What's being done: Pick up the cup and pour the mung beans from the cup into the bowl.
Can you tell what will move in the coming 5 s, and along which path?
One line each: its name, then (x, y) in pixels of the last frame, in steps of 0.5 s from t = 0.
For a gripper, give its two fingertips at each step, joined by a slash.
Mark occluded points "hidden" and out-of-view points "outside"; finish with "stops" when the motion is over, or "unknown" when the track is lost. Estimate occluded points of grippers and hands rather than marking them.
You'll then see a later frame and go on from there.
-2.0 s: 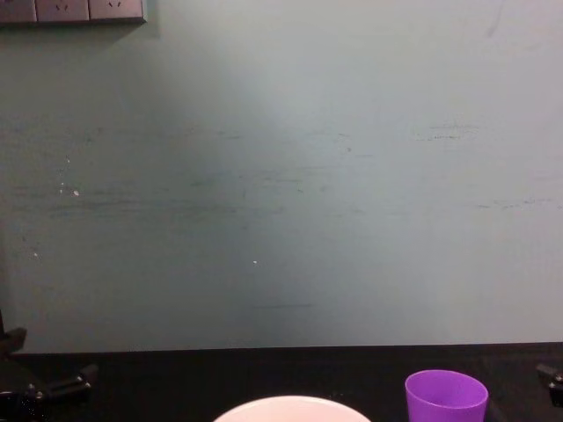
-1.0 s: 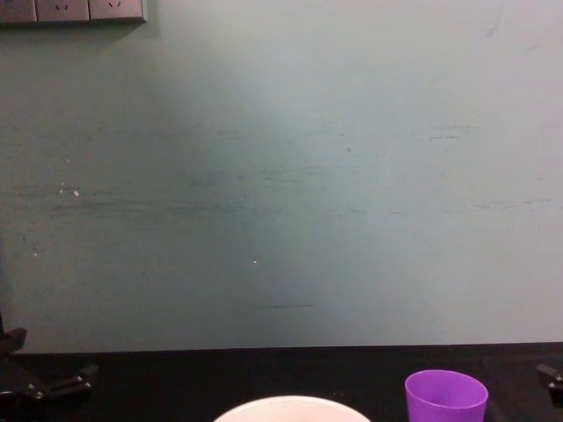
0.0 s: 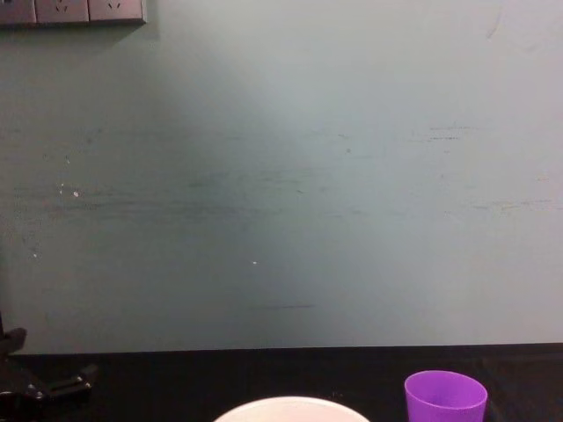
purple plastic cup: (445, 419) (445, 419) (445, 419) (445, 419) (445, 419) (445, 419) (443, 418) (441, 391) (450, 278) (472, 170) (481, 145)
right black gripper: outside (475, 420)/(537, 405) (446, 418)/(509, 392) (420, 415)/(483, 389) (402, 410)/(464, 383) (403, 409)/(465, 383) (407, 406)/(463, 385) (406, 375)/(461, 356) (414, 249)/(472, 241) (435, 136)/(487, 132) (443, 109)/(496, 105)

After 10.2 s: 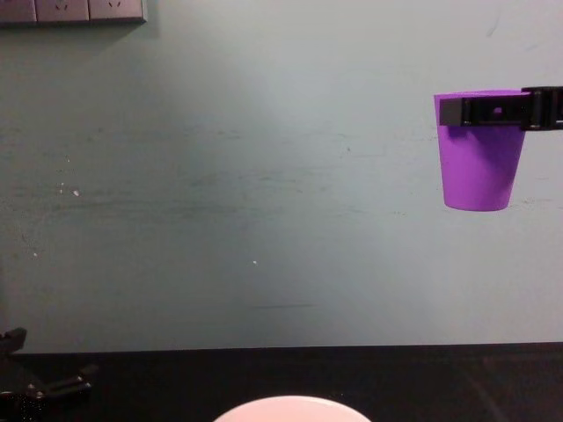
purple plastic cup: (479, 149) (479, 149) (479, 149) (479, 149) (472, 163) (449, 240) (423, 318) (401, 330) (383, 340) (382, 346) (380, 346)
right black gripper: (442, 113)/(495, 108) (442, 113)/(495, 108) (442, 113)/(495, 108) (442, 113)/(495, 108) (434, 128)/(486, 123) (406, 224)/(456, 196) (376, 323)/(422, 269) (357, 350)/(384, 281) (343, 376)/(351, 293) (349, 394)/(345, 302) (346, 399)/(337, 308)

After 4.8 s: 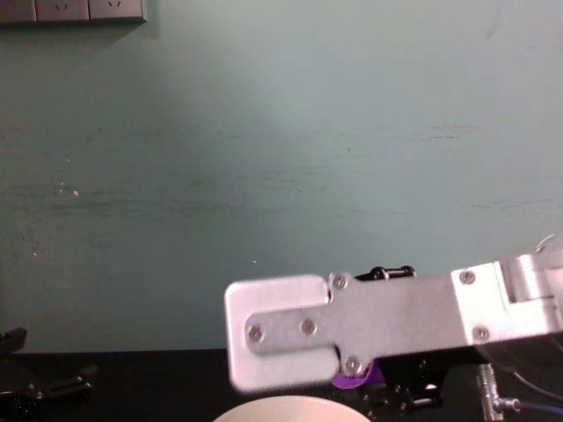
purple plastic cup: (381, 346) (378, 345) (374, 343) (370, 342) (369, 346) (370, 347) (371, 348) (411, 311) (453, 298) (454, 300) (453, 313)
mung beans: hidden hidden hidden (357, 367) (348, 385) hidden hidden hidden hidden hidden hidden
right black gripper: (347, 397)/(340, 305) (344, 402)/(333, 311) (342, 404)/(327, 316) (342, 404)/(323, 318) (347, 407)/(319, 328) (357, 408)/(317, 335) (367, 409)/(315, 342) (383, 372)/(361, 290) (411, 320)/(436, 252) (410, 295)/(462, 251) (413, 300)/(468, 266)

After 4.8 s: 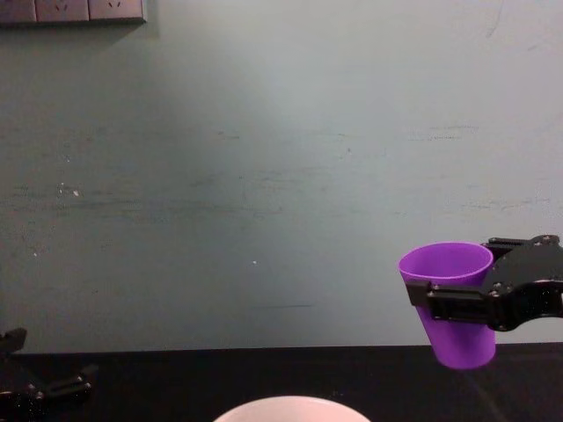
purple plastic cup: (452, 302) (455, 330) (456, 364) (449, 395) (441, 405) (441, 410) (441, 415) (441, 420) stops
right black gripper: (410, 292)/(464, 255) (417, 313)/(474, 282) (420, 344)/(479, 318) (415, 378)/(470, 354) (408, 390)/(461, 367) (408, 397)/(461, 373) (408, 404)/(460, 380) (406, 409)/(461, 384) (403, 411)/(463, 383) (404, 404)/(461, 371) (426, 323)/(488, 302)

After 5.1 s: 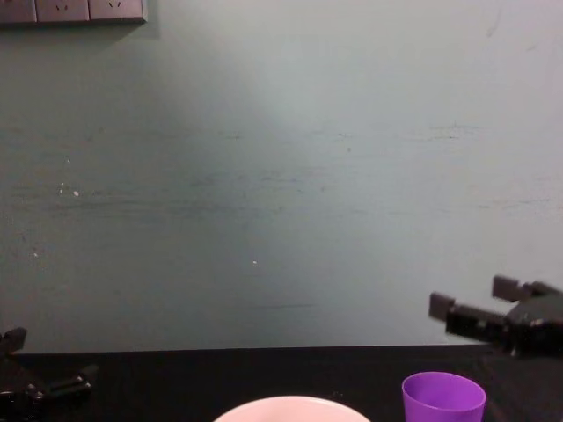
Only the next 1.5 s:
right black gripper: (432, 304)/(495, 286) (508, 298)/(561, 280) (524, 317)/(561, 297) (540, 336)/(561, 314)

